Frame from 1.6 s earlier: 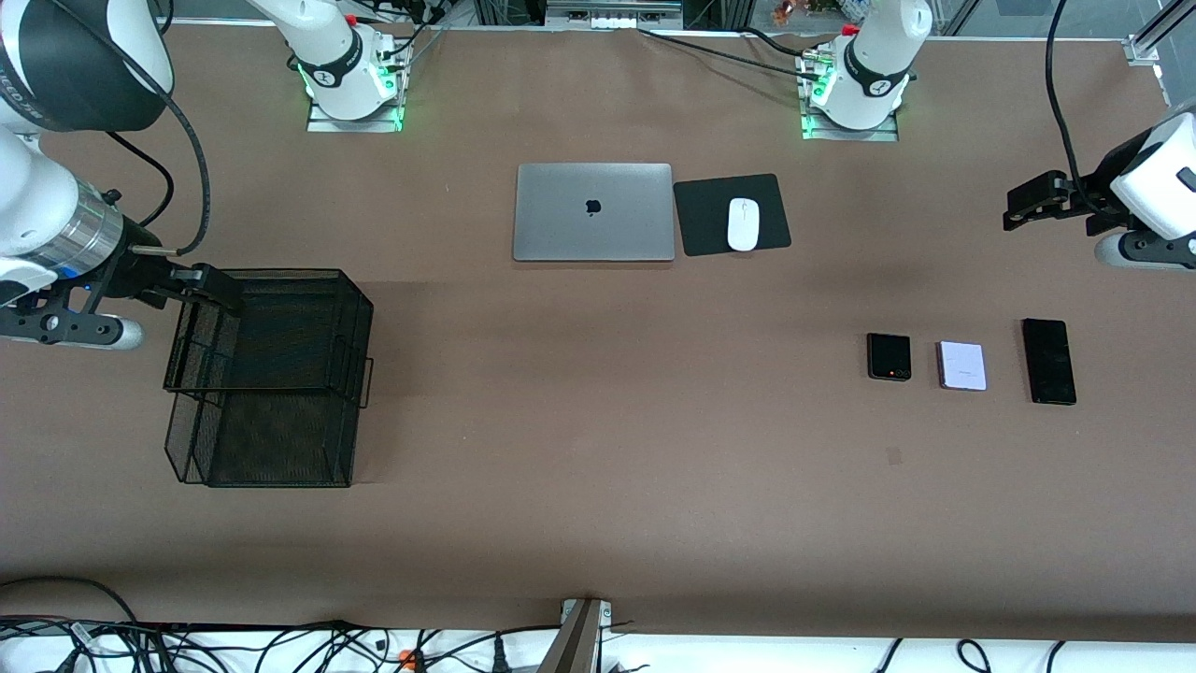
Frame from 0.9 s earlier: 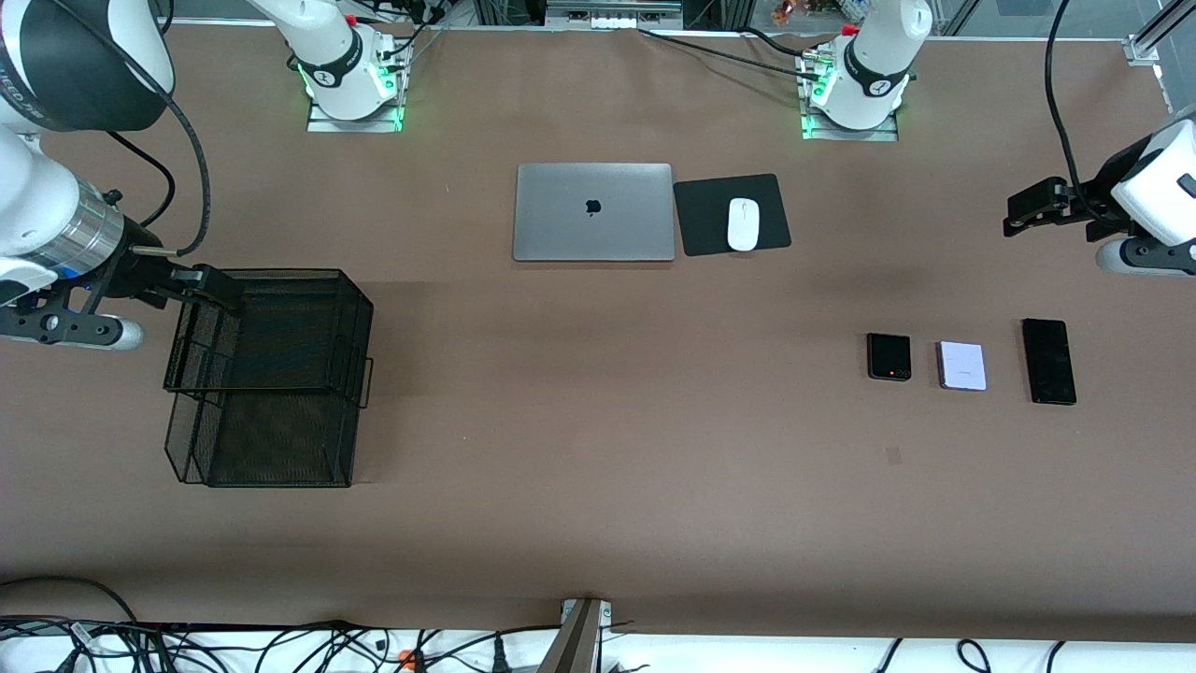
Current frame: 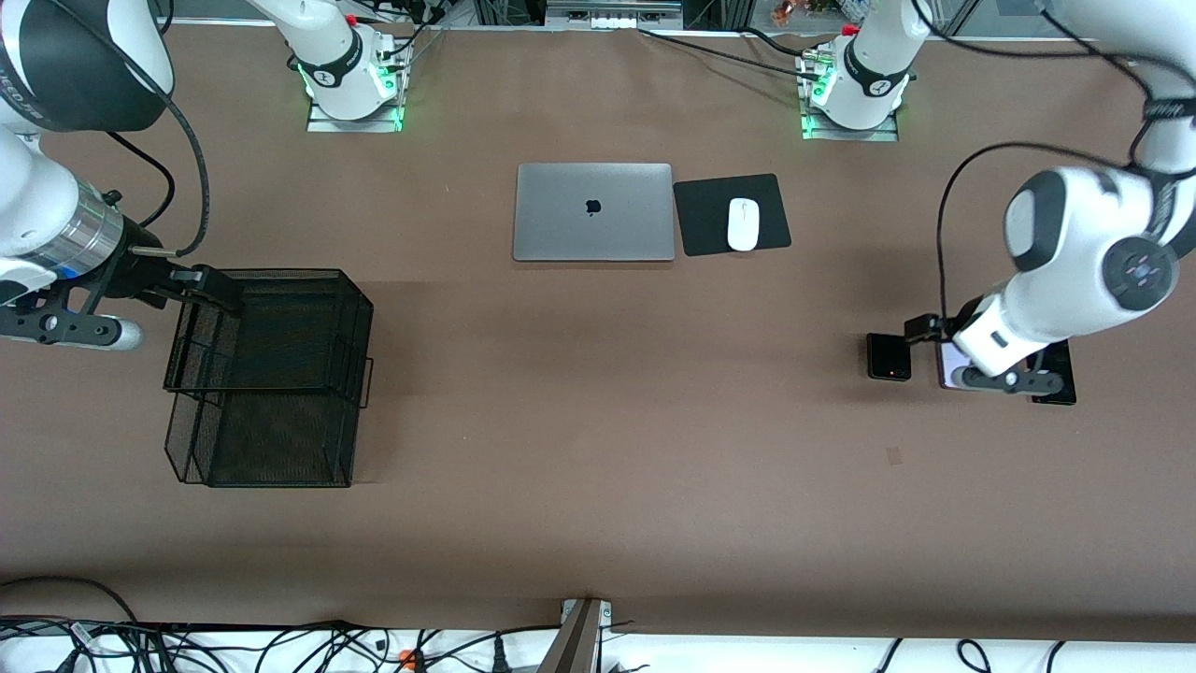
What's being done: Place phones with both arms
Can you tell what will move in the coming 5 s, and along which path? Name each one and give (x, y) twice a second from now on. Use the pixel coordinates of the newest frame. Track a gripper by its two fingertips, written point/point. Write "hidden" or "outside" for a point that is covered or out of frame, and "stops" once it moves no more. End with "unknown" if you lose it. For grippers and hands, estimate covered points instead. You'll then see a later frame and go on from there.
small black folded phone: (890, 355) (890, 355) (890, 355) (890, 355) (890, 355) (890, 357) (866, 367) (839, 376) hidden hidden hidden
robot's left gripper: (911, 338)/(967, 342) (883, 368)/(933, 373) (869, 358)/(917, 363) (866, 354)/(913, 358) (863, 354)/(908, 358) (868, 357)/(907, 359) (870, 366)/(911, 365) (753, 377)/(795, 370) (643, 371)/(684, 367) (567, 348)/(606, 348) (562, 350)/(603, 349)
robot's right gripper: (167, 304)/(237, 313) (175, 308)/(244, 317) (179, 310)/(248, 318) (179, 310)/(248, 318) (184, 309)/(253, 316) (184, 309)/(253, 316) (184, 309)/(253, 316) (184, 309)/(253, 316) (189, 309)/(259, 315) stops

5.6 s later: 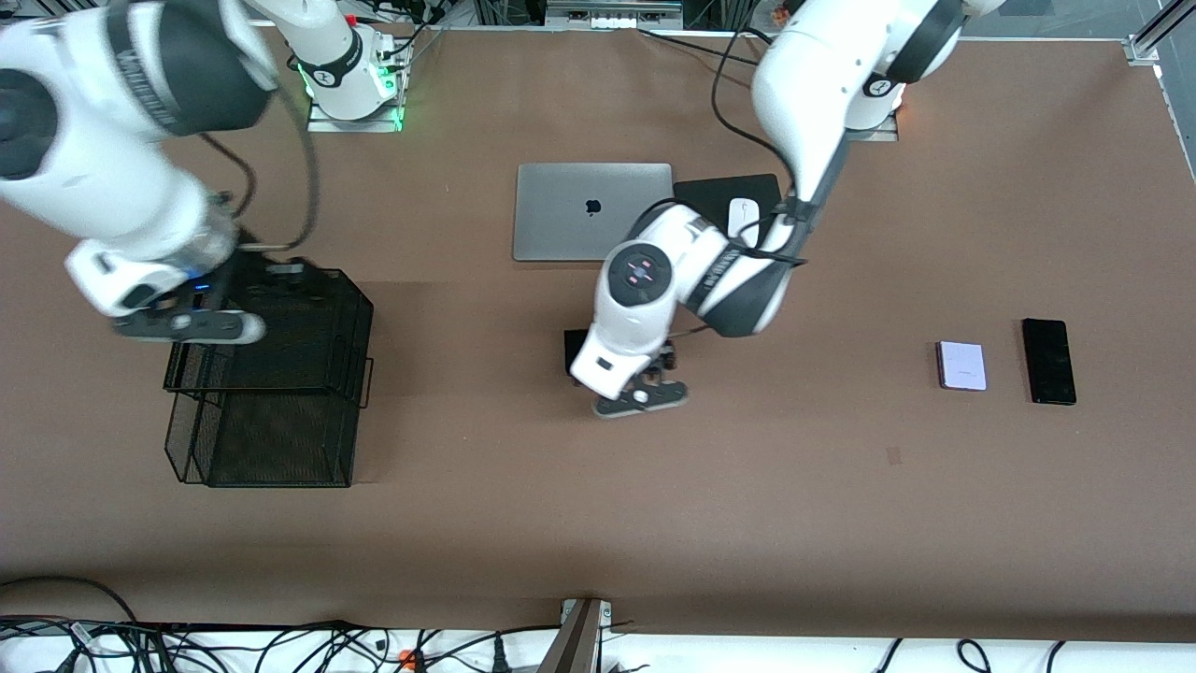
lavender folded phone: (961, 366) (961, 366) (961, 366) (961, 366) (961, 366) (961, 366) (961, 366) (960, 367) (912, 376) (836, 389) hidden
robot's left gripper: (589, 382)/(642, 373) (738, 376)/(793, 376) (873, 379)/(931, 391) (944, 374)/(1001, 387) (938, 362)/(990, 372) (936, 362)/(986, 369) (933, 362)/(979, 368) (936, 366)/(977, 369) (932, 375)/(976, 377) (827, 389)/(871, 383) (679, 367)/(724, 362)
robot's right gripper: (246, 300)/(316, 303) (461, 315)/(523, 313) (541, 338)/(595, 332) (556, 348)/(604, 341) (568, 357)/(616, 348) (561, 365)/(608, 355) (558, 365)/(605, 355) (562, 366)/(601, 357) (470, 380)/(516, 377) (297, 343)/(351, 341) (202, 327)/(253, 323)

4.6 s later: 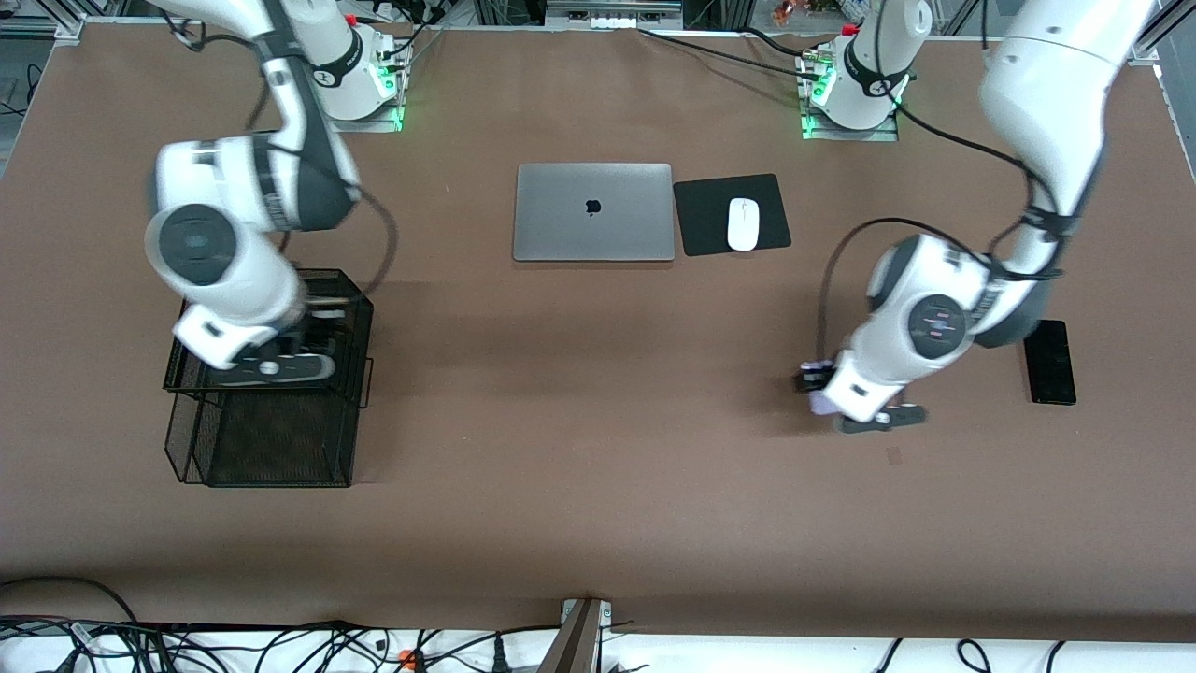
lavender folded phone: (826, 391) hidden hidden (572, 350) (573, 350) hidden hidden (574, 350) hidden hidden hidden
robot's left gripper: (808, 387)/(851, 381) (663, 363)/(708, 360) (583, 361)/(627, 363) (555, 350)/(597, 350) (549, 348)/(591, 346) (554, 361)/(603, 354) (658, 369)/(714, 362) (785, 367)/(842, 371) (914, 363)/(972, 375) (1006, 354)/(1064, 364) (1027, 349)/(1080, 351)
robot's right gripper: (280, 338)/(333, 335) (202, 327)/(252, 324) (197, 334)/(244, 330) (203, 340)/(249, 337) (192, 345)/(248, 342) (191, 357)/(251, 349) (311, 337)/(371, 333) (486, 337)/(542, 338) (536, 358)/(586, 358) (548, 361)/(597, 360) (553, 360)/(601, 359)

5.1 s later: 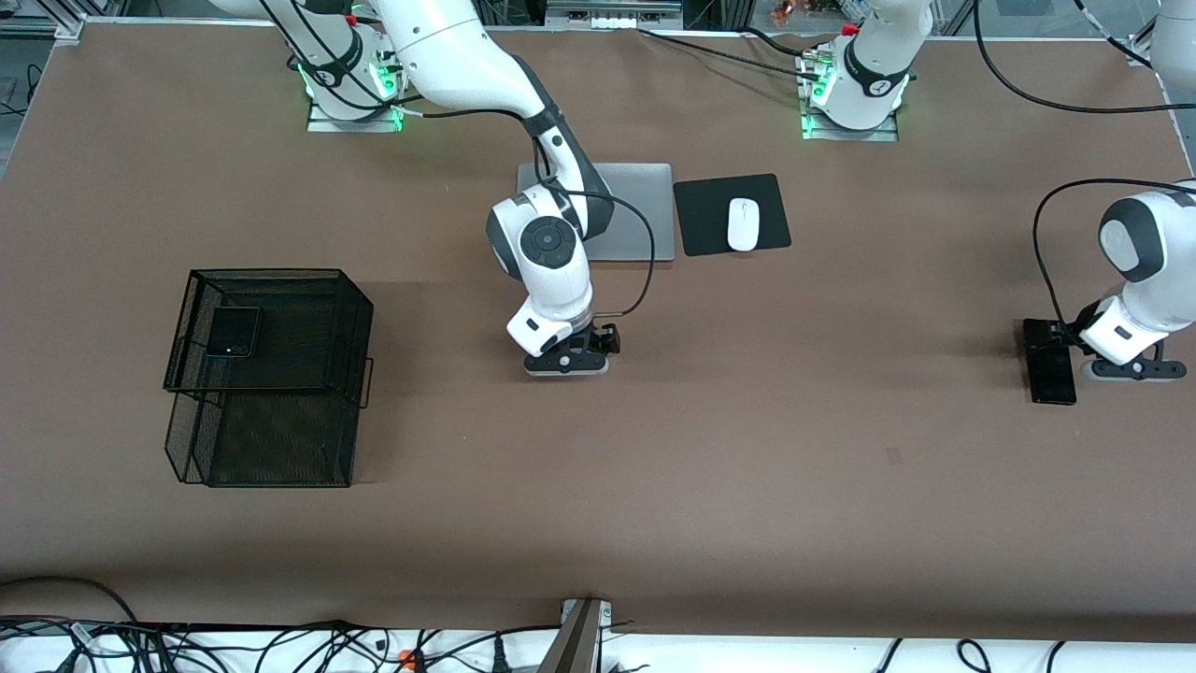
long black smartphone: (1048, 361) (1049, 362) (1050, 362) (1039, 369) (1011, 387) (960, 398) (827, 389) (695, 380) (580, 367) (562, 352) (561, 350)
robot's left gripper: (1030, 348)/(1083, 349) (1022, 357)/(1071, 356) (1022, 358)/(1070, 356) (1027, 361)/(1066, 357) (1020, 376)/(1057, 371) (919, 398)/(958, 391) (754, 384)/(795, 379) (614, 364)/(653, 356) (555, 361)/(595, 358) (542, 342)/(580, 341) (538, 347)/(585, 346)
robot's right gripper: (553, 360)/(601, 359) (552, 360)/(600, 358) (549, 361)/(597, 358) (551, 363)/(592, 361) (435, 403)/(485, 403) (271, 441)/(328, 435) (227, 434)/(280, 430) (234, 417)/(282, 415) (242, 417)/(290, 414) (237, 419)/(290, 417) (224, 437)/(280, 429)

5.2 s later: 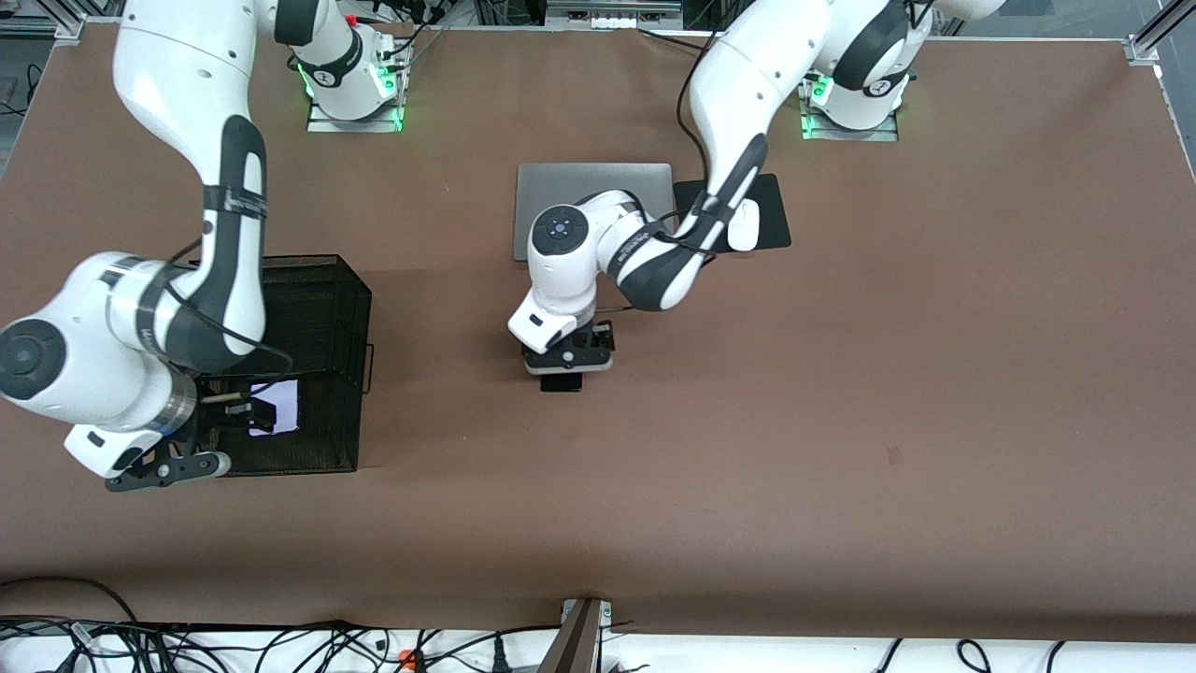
long black smartphone: (561, 350) (561, 350) (561, 350) (560, 350) (559, 351) (557, 351) (533, 362) (394, 342) (307, 308) stops
robot's left gripper: (542, 358)/(592, 356) (665, 415)/(720, 401) (844, 413)/(905, 401) (978, 324)/(1056, 318) (995, 246)/(1076, 247) (985, 228)/(1063, 234) (994, 213)/(1073, 217) stops
robot's right gripper: (209, 437)/(268, 427) (273, 393)/(330, 389) (479, 351)/(536, 353) (537, 358)/(586, 360) (537, 348)/(585, 349) (538, 350)/(578, 351) (519, 358)/(558, 360) (366, 350)/(414, 345) (274, 315)/(318, 308) (272, 306)/(316, 300) (264, 309)/(308, 305)

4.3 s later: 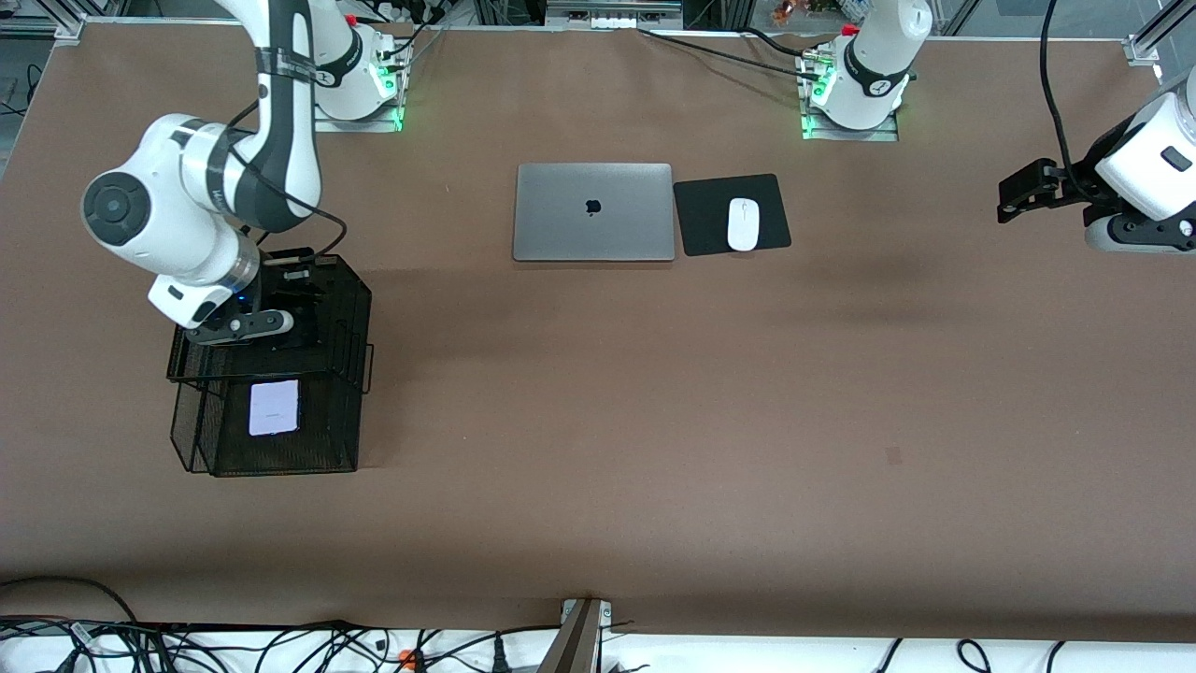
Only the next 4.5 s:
robot's right gripper: (272, 304)/(316, 297) (263, 309)/(307, 304) (264, 308)/(307, 305) (279, 308)/(321, 305) (278, 317)/(325, 313) (233, 309)/(291, 300) (186, 299)/(253, 287) (179, 323)/(241, 314) (158, 306)/(229, 299) (185, 296)/(254, 290)

